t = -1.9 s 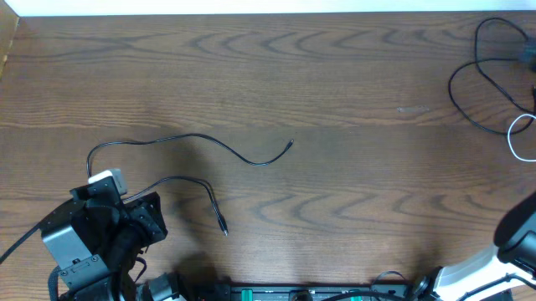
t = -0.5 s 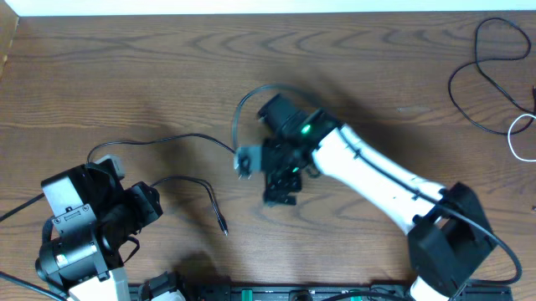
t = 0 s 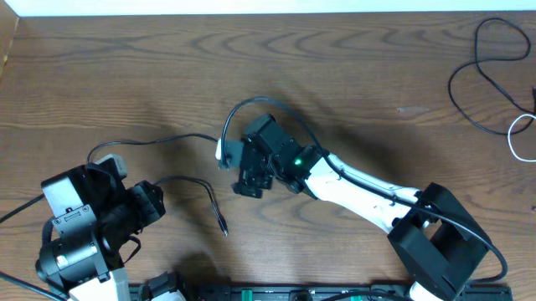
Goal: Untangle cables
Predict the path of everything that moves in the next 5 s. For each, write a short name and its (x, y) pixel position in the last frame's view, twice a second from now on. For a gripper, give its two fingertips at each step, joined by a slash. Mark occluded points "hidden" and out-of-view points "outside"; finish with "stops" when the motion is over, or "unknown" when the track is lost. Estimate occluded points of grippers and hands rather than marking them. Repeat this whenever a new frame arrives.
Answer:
black USB cable: (174, 166) (174, 166) (174, 166) (174, 166) (177, 165) (181, 162) (189, 161) (189, 161) (189, 161) (189, 161) (199, 154)
robot's left gripper: (140, 201)/(159, 191) (138, 200)/(158, 190) (127, 211)/(150, 200) (128, 219)/(151, 207) (128, 219)/(152, 207) stops
robot's right gripper: (232, 184)/(241, 145) (214, 204)/(227, 167) (214, 212)/(227, 176) (208, 205)/(225, 172) (213, 186)/(237, 158) (221, 173)/(246, 146) (239, 153)/(265, 129) (234, 169)/(256, 144) (240, 167)/(248, 156) (243, 162)/(243, 162) (245, 160)/(245, 160)

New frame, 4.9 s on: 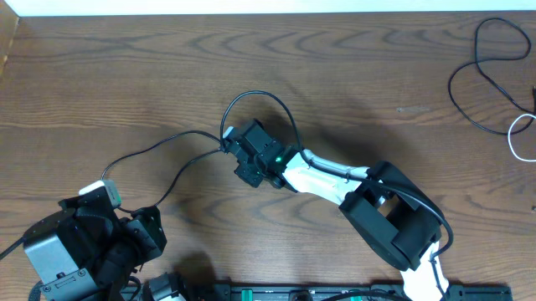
black USB cable: (189, 161) (240, 123) (312, 80) (435, 68) (467, 92) (472, 104) (472, 104) (471, 103) (470, 102) (486, 80) (513, 46)
robot's right gripper: (243, 162)/(243, 162) (258, 116)/(258, 116) (392, 71)/(392, 71) outside outside outside (424, 90)/(456, 109) (428, 120)/(456, 137) (437, 140)/(438, 140) (454, 80)/(454, 80) outside

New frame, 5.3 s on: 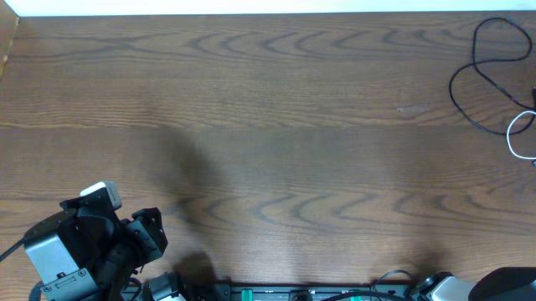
robot's left gripper: (132, 223)/(156, 211) (134, 227)/(158, 215) (134, 227)/(158, 215) (132, 224)/(157, 212) (134, 221)/(159, 211) (125, 230)/(153, 221) (123, 242)/(153, 233) (125, 243)/(156, 238) (116, 245)/(148, 239) (108, 255)/(142, 248) (110, 257)/(143, 250)
robot's right gripper: outside outside outside outside (485, 26)/(496, 30) (446, 96)/(480, 64) (402, 229)/(462, 176) outside/(464, 259) outside (508, 280)/outside (450, 249)/(523, 242)

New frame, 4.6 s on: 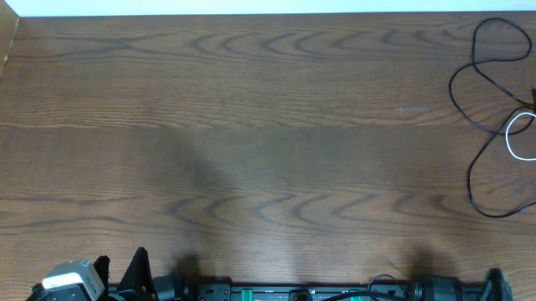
robot's right gripper: (495, 259)/outside (445, 243)/(517, 236) (428, 206)/(489, 194) (402, 175)/(449, 164) (392, 175)/(435, 169) (396, 175)/(438, 173) (392, 177)/(433, 177) (382, 185)/(420, 184) (368, 189)/(406, 183) (374, 183)/(413, 175) (384, 178)/(426, 172)

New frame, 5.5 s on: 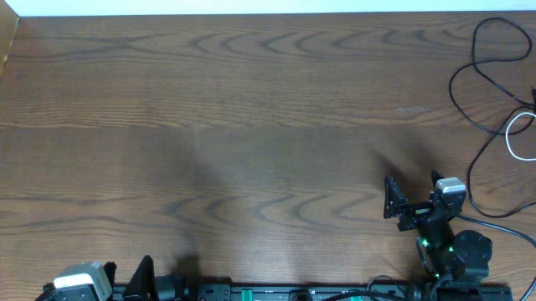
robot's left gripper: (115, 262)/(148, 257) outside (144, 278)/(186, 274) (146, 206)/(198, 212) (163, 177)/(211, 193) (147, 160)/(198, 169) (145, 160)/(193, 164) (147, 170)/(192, 170) stops

